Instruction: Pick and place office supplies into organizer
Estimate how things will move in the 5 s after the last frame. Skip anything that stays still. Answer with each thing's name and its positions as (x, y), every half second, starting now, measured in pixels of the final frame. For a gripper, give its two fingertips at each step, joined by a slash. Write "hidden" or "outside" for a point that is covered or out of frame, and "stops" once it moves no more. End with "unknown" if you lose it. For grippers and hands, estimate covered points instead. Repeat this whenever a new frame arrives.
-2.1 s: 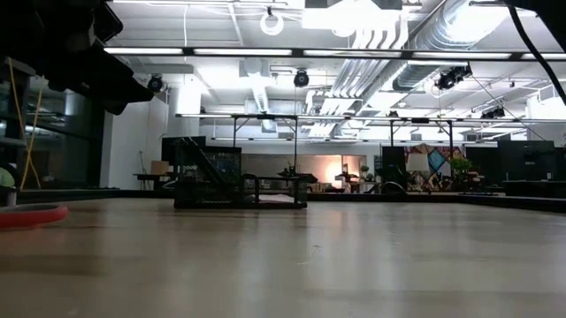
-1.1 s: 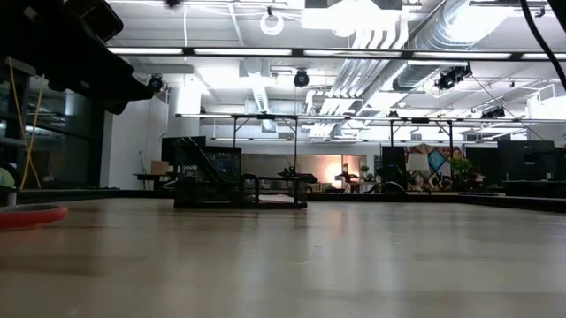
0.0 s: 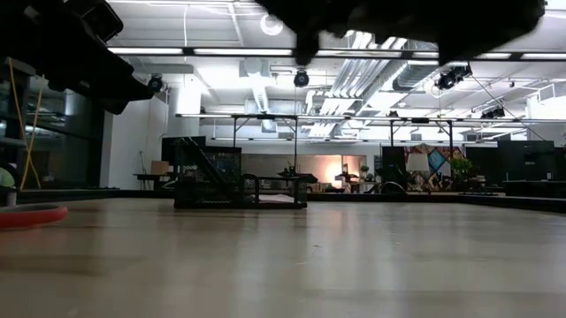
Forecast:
robot's left gripper: (153, 88)/(133, 69) (154, 89)/(136, 71) (155, 89)/(136, 72) (137, 60)/(97, 37) (102, 59)/(42, 42) (93, 88)/(23, 79) (70, 142)/outside outside outside outside outside
robot's right gripper: outside (343, 62)/(339, 68) (371, 128)/(370, 131) (376, 145)/(374, 148) (378, 153)/(376, 156) (379, 155)/(377, 158) (379, 156)/(377, 159) (379, 157)/(377, 159) (380, 161)/(378, 164) (382, 168)/(380, 170) (382, 168)/(380, 170)

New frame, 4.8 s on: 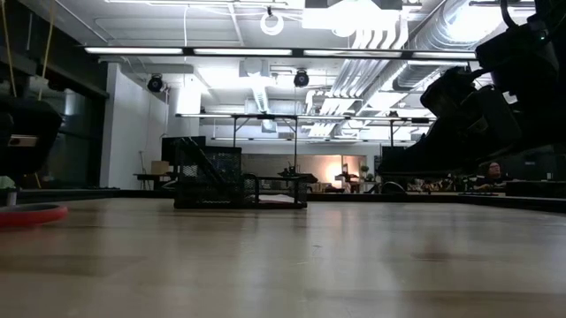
black pen: hidden hidden (60, 239) (63, 238) (65, 238) (78, 233) (100, 225) (121, 216) (149, 170) (176, 124) (199, 108)
robot's left gripper: outside outside outside (33, 164)/(33, 164) (47, 190)/(11, 196) (56, 216)/outside (31, 220)/(24, 221) (56, 204)/(55, 205) (85, 156)/(84, 156) (144, 111)/(144, 110) (186, 81)/(187, 81)
robot's right gripper: (382, 168)/(380, 170) (382, 168)/(380, 170) (382, 168)/(380, 170) (382, 168)/(380, 170) (382, 168)/(380, 170) (382, 168)/(380, 171) (382, 168)/(380, 171) (382, 168)/(380, 171) (382, 169)/(380, 171) (382, 170)/(380, 172) (386, 180)/(384, 181)

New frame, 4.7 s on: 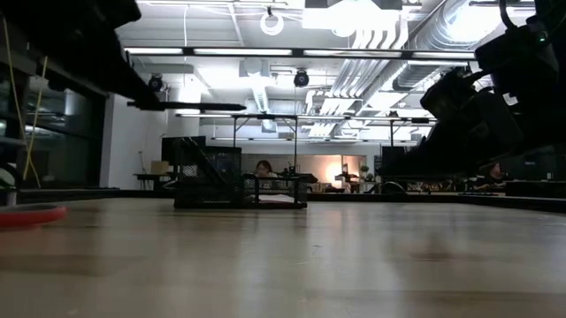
black pen: (187, 106) (206, 109) (217, 111) (198, 108) (191, 121) (196, 128) (201, 133) (207, 161) (210, 171) stops
robot's left gripper: (158, 99)/(158, 98) (203, 81)/(203, 80) (190, 106)/(190, 106) (172, 91)/(173, 91) (169, 107)/(169, 107) (178, 110)/(178, 110) (184, 111)/(184, 111) (183, 117)/(182, 117) (167, 100)/(168, 95) (105, 138)/(123, 125) (26, 174)/(56, 161)
robot's right gripper: (383, 172)/(381, 174) (387, 182)/(385, 184) (388, 186)/(386, 187) (390, 191)/(388, 192) (394, 199)/(392, 200) (395, 201)/(393, 202) (395, 201)/(393, 202) (396, 204)/(394, 204) (396, 204)/(394, 205) stops

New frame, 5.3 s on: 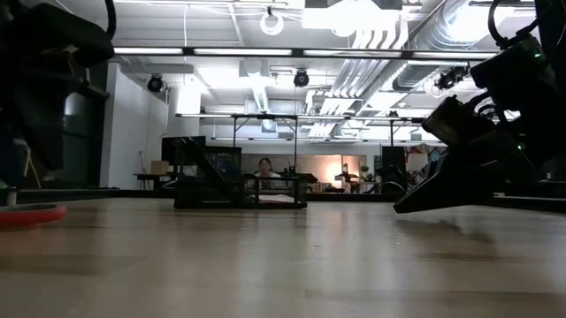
red-handled scissors: (12, 216) (12, 216) (13, 216) (15, 216) (23, 210) (54, 193) (100, 158) (124, 100) (160, 51) (200, 55) (217, 77)
robot's left gripper: (23, 174)/(55, 161) (5, 198)/(39, 189) (10, 211)/(42, 204) (26, 208)/(31, 206) (68, 194)/(73, 193) (104, 175)/(104, 175) (159, 121)/(159, 121) (170, 53)/(170, 53) (191, 17)/(191, 16) (239, 16)/(239, 16) (228, 34)/(228, 34)

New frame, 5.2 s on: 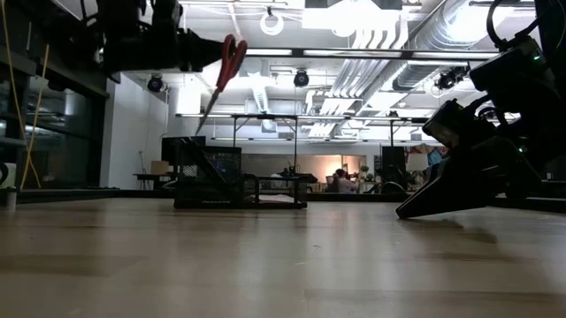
red-handled scissors: (222, 83) (233, 90) (241, 116) (284, 149) (351, 187) (404, 201) (414, 202) stops
robot's left gripper: (235, 44)/(235, 44) (243, 53)/(243, 53) (250, 86)/(250, 86) (249, 92)/(250, 91) (239, 90)/(240, 89) (263, 97)/(263, 90) (264, 74)/(257, 61) (268, 57)/(257, 44) (262, 77)/(248, 60) (221, 60)/(208, 44) (186, 54)/(172, 40)
robot's right gripper: (401, 214)/(399, 214) (401, 214)/(399, 214) (401, 214)/(399, 214) (401, 214)/(399, 214) (401, 214)/(399, 214) (401, 214)/(399, 214) (401, 214)/(399, 214) (401, 214)/(399, 214) (349, 165)/(350, 168) (266, 109)/(269, 117) (345, 149)/(346, 148)

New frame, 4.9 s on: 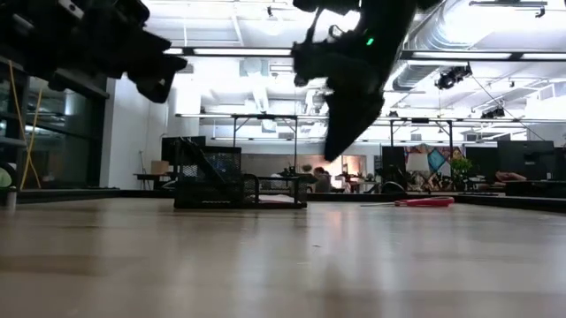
red-handled scissors: (414, 202) (414, 202) (414, 202) (414, 202) (414, 202) (410, 199) (404, 194) (398, 189) (378, 156) (325, 102) (293, 96)
robot's left gripper: (186, 59)/(172, 45) (182, 76)/(169, 65) (186, 74)/(174, 61) (183, 72)/(170, 58) (173, 73)/(157, 57) (172, 74)/(156, 59) (171, 77)/(155, 62) (168, 73)/(151, 57) (136, 34)/(111, 13) (98, 22)/outside (91, 8)/outside
robot's right gripper: (319, 164)/(321, 164) (396, 162)/(396, 161) (414, 162)/(417, 163) (437, 177)/(445, 177) (444, 196)/(455, 195) (442, 201)/(453, 200) (446, 207)/(449, 207) (435, 202)/(436, 202) (404, 160)/(405, 159) (353, 103)/(353, 103) (318, 84)/(319, 83)

